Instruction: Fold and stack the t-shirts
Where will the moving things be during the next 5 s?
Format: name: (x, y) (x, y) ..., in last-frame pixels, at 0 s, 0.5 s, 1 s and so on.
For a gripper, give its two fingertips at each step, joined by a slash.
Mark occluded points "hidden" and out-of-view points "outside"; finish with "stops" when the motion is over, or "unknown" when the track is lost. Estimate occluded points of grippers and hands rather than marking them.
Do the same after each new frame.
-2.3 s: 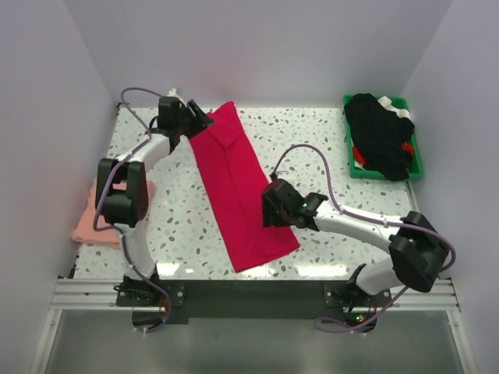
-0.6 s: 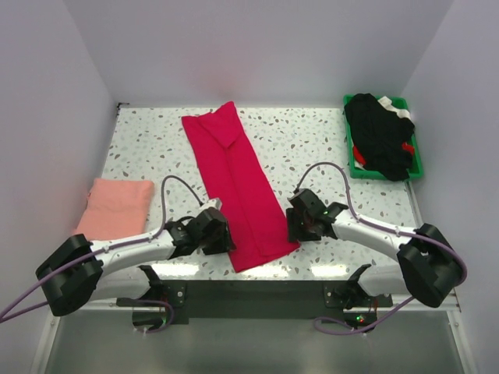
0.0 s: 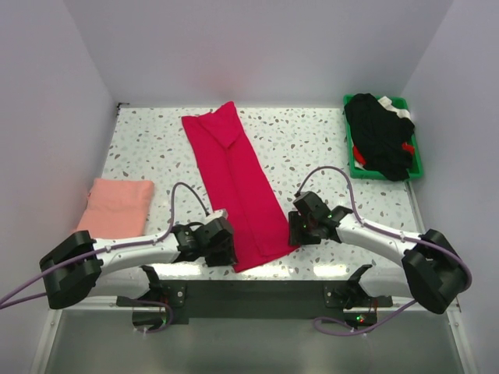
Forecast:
red t-shirt: (239, 189) (238, 189) (235, 190) (237, 195) (234, 183) (232, 172) (231, 168) (231, 164) stops
robot's left gripper: (226, 263)/(236, 262) (234, 266)/(235, 265) (219, 261)/(219, 261) (220, 274)/(220, 274) (222, 237)/(223, 237) (221, 206)/(222, 206) (215, 182)/(216, 181) (209, 178)/(209, 177) (208, 174)/(209, 174) (199, 169)/(209, 161) (208, 168)/(216, 162)
robot's right gripper: (289, 243)/(300, 243) (293, 245)/(294, 245) (283, 256)/(283, 256) (289, 258)/(289, 258) (270, 225)/(270, 225) (257, 185)/(257, 185) (256, 166)/(256, 166) (253, 160)/(253, 160) (257, 158)/(257, 158) (253, 146)/(263, 148) (252, 165)/(262, 166)

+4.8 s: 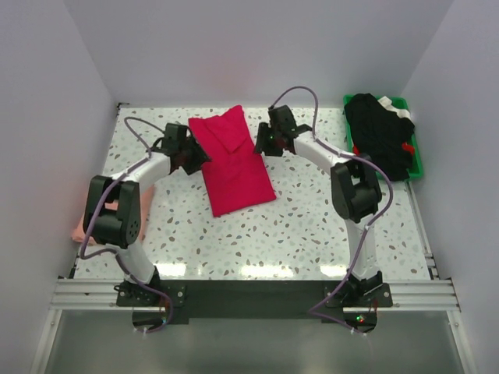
red t-shirt: (232, 162) (232, 162) (233, 163) (240, 173) (254, 190) (261, 198) stops
robot's left gripper: (202, 167)/(211, 160) (206, 167)/(210, 165) (203, 168)/(203, 168) (200, 168)/(208, 162) (247, 195)/(254, 193) (258, 192)/(263, 191) (251, 186)/(259, 185) (268, 192)/(268, 192) (266, 201)/(266, 201) (266, 201)/(266, 201) (254, 191)/(258, 191)
robot's right gripper: (254, 152)/(264, 154) (255, 179)/(264, 180) (259, 183)/(268, 184) (262, 201)/(271, 202) (275, 222)/(285, 222) (283, 228)/(293, 229) (288, 232)/(299, 233) (295, 212)/(306, 213) (288, 198)/(298, 199) (292, 196)/(298, 198) (294, 196)/(301, 198)

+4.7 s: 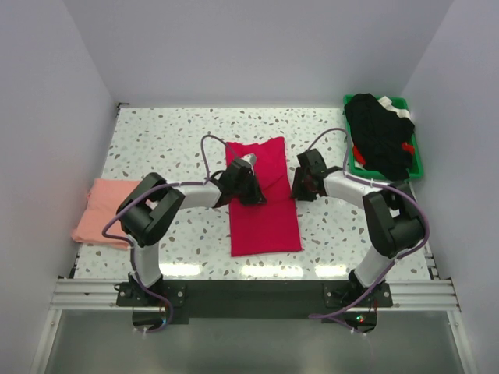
red t-shirt: (262, 199) (259, 198) (259, 198) (259, 198) (259, 198) (259, 198) (259, 205) (260, 207) (258, 193) (257, 178) (257, 171)
robot's left gripper: (265, 200)/(265, 200) (239, 183)/(248, 180) (214, 237)/(226, 234) (220, 253)/(230, 250) (225, 253)/(232, 251) (229, 253)/(230, 252) (229, 258)/(229, 258) (231, 257)/(231, 257) (233, 206)/(233, 206) (234, 153)/(234, 153) (217, 147)/(228, 140)
robot's right gripper: (292, 197)/(298, 198) (294, 193)/(301, 195) (294, 240)/(300, 242) (293, 253)/(299, 255) (292, 250)/(298, 252) (291, 246)/(294, 248) (294, 252)/(294, 252) (301, 253)/(301, 253) (291, 212)/(291, 212) (282, 157)/(282, 157) (289, 146)/(299, 152)

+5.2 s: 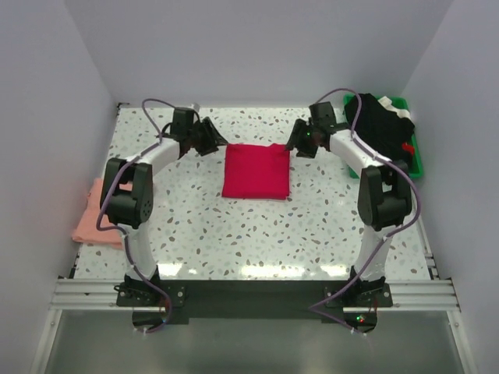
red t-shirt: (257, 171) (257, 171) (260, 168) (260, 168) (260, 168) (260, 168) (255, 169) (208, 169) (158, 168) (133, 167) (119, 165)
robot's left gripper: (218, 149)/(227, 143) (237, 161)/(239, 160) (221, 166)/(235, 160) (222, 167)/(237, 162) (225, 165)/(237, 162) (226, 166)/(238, 164) (238, 168)/(238, 168) (186, 167)/(186, 167) (133, 163)/(133, 163) (110, 154)/(110, 154) (100, 146)/(100, 146)
robot's right gripper: (285, 150)/(296, 155) (273, 153)/(281, 155) (273, 147)/(285, 149) (280, 155)/(293, 158) (286, 183)/(293, 184) (286, 183)/(293, 184) (287, 183)/(294, 185) (288, 182)/(295, 184) (283, 183)/(290, 185) stops

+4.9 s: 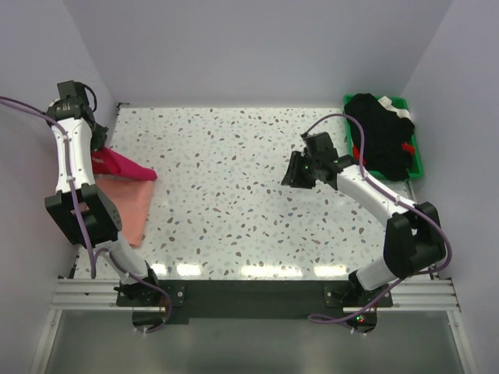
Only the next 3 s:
red t-shirt: (119, 165) (117, 162) (118, 177) (112, 200) (110, 205) stops
robot's left gripper: (101, 148)/(101, 148) (97, 143)/(97, 143) (96, 158)/(96, 158) (88, 204)/(106, 180) (128, 178)/(150, 159) (223, 192)/(249, 190) (234, 188)/(259, 190)
robot's right gripper: (283, 183)/(290, 185) (283, 183)/(290, 184) (284, 182)/(291, 184) (286, 192)/(293, 193) (287, 192)/(294, 193) (295, 185)/(305, 187) (299, 180)/(310, 182)

